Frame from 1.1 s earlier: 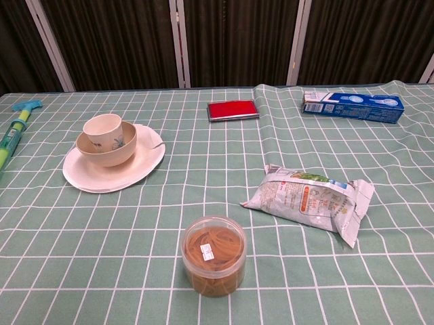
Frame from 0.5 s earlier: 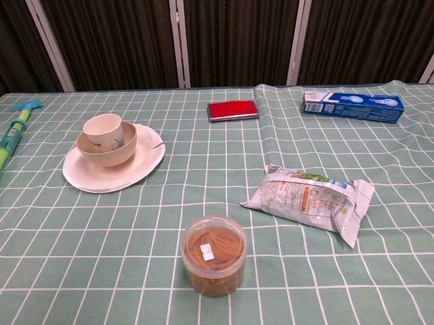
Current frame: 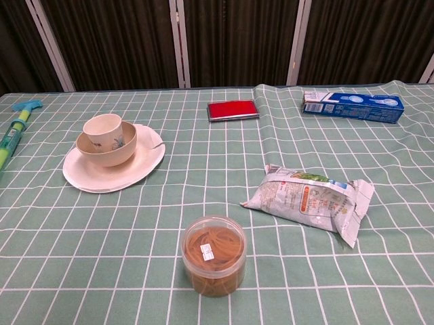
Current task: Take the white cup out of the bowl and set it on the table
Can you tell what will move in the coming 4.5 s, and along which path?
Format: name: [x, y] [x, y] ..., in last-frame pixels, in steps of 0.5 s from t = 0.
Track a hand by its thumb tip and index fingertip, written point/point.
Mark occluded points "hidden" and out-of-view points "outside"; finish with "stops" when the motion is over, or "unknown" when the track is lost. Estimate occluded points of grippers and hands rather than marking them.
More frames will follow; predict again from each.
white floral cup: [106, 135] [106, 135] [106, 135] [106, 135] [108, 133] [98, 110] [47, 137] [35, 207] [40, 220] [45, 223]
robot hand: outside outside [61, 127]/[66, 110] [84, 136]/[89, 121] [97, 139]/[97, 127] [88, 127]/[88, 123] [27, 163]/[27, 156] [7, 233]/[8, 227] [13, 238]/[24, 227] [12, 228]/[59, 188]

